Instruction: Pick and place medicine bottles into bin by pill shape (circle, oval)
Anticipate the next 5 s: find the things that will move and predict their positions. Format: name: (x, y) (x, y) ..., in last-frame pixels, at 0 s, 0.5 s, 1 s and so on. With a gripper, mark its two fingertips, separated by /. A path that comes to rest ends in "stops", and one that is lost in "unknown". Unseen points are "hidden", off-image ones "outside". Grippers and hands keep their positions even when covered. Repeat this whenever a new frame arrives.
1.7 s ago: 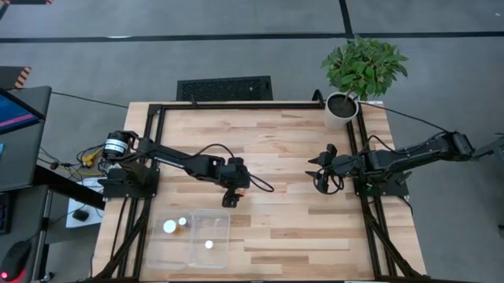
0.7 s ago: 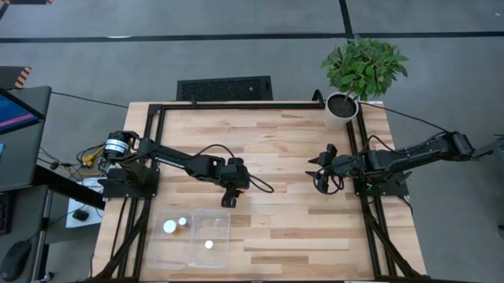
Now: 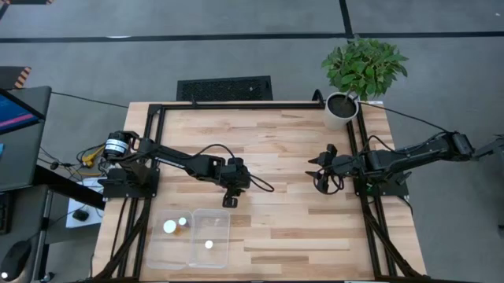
robot's left gripper: (244, 185)/(244, 191) (252, 188)/(251, 194) (233, 206)/(232, 213) (208, 230)/(208, 238) (180, 228)/(182, 235) (169, 234)/(171, 241) (173, 238)/(176, 244) (166, 243)/(169, 249) (166, 239)/(169, 245) (170, 237)/(173, 243) (175, 233)/(178, 239)

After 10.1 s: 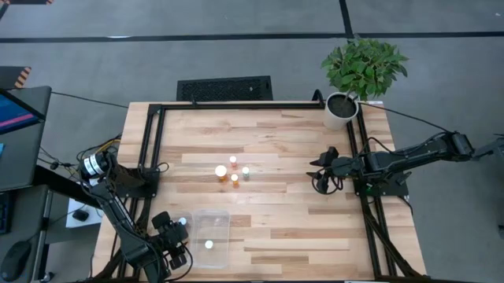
robot's left gripper: (181, 229)/(186, 242) (180, 229)/(185, 242) (180, 228)/(185, 241) (183, 222)/(187, 236) (201, 192)/(206, 206) (213, 170)/(221, 183) (222, 167)/(229, 179) (221, 159)/(227, 170) stops

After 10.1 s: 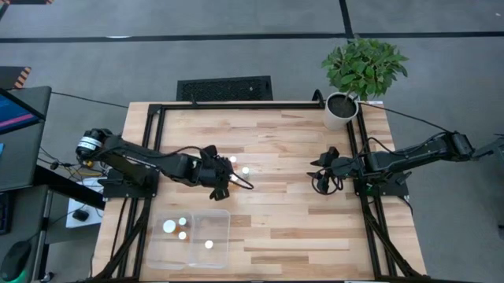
large amber pill bottle: (225, 173) (209, 197) (185, 223) (161, 248) (164, 247) (168, 246) (171, 246) stops
robot's left gripper: (227, 166)/(230, 176) (215, 187)/(218, 199) (184, 229)/(188, 241) (162, 239)/(166, 251) (164, 236)/(169, 248) (168, 236)/(172, 248) (170, 237)/(175, 248) (171, 238)/(176, 249) (171, 238)/(176, 249) (170, 236)/(176, 250) (169, 239)/(176, 254)

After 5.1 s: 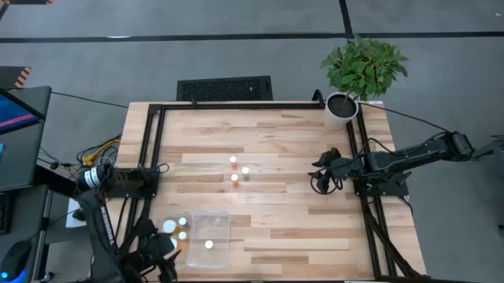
robot's left gripper: (173, 234)/(180, 249) (213, 185)/(219, 199) (245, 165)/(248, 180) (238, 167)/(241, 180) (235, 170)/(238, 183) stops

